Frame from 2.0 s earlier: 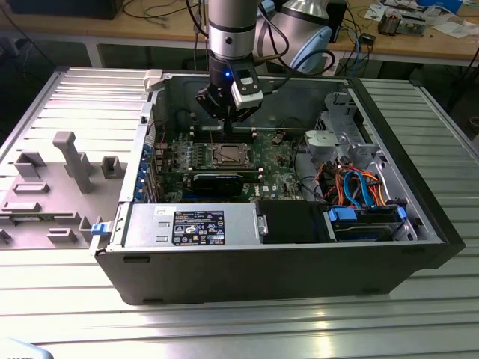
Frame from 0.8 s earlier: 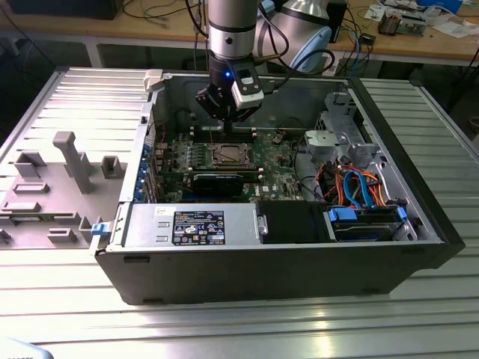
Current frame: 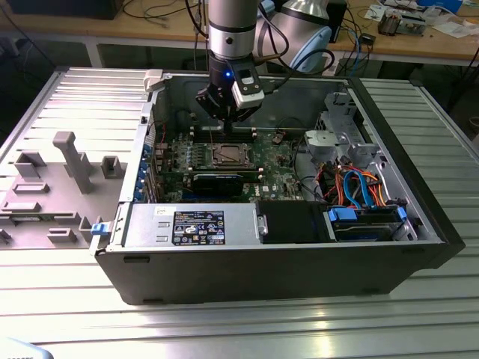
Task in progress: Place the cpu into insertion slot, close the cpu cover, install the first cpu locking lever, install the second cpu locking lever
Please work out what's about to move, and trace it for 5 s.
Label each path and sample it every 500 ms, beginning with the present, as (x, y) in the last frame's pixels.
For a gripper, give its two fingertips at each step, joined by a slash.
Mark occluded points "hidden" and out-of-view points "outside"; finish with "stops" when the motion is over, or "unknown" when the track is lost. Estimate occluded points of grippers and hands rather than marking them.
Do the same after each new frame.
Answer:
gripper: (228, 134)/(228, 134) (228, 134)/(228, 134) (228, 133)/(227, 133) (228, 133)/(227, 133) (228, 134)/(227, 134) (227, 134)/(227, 134) (226, 134)/(226, 134) (225, 134)/(225, 134) (225, 133)/(225, 133) (221, 133)/(220, 133) (218, 133)/(218, 133)

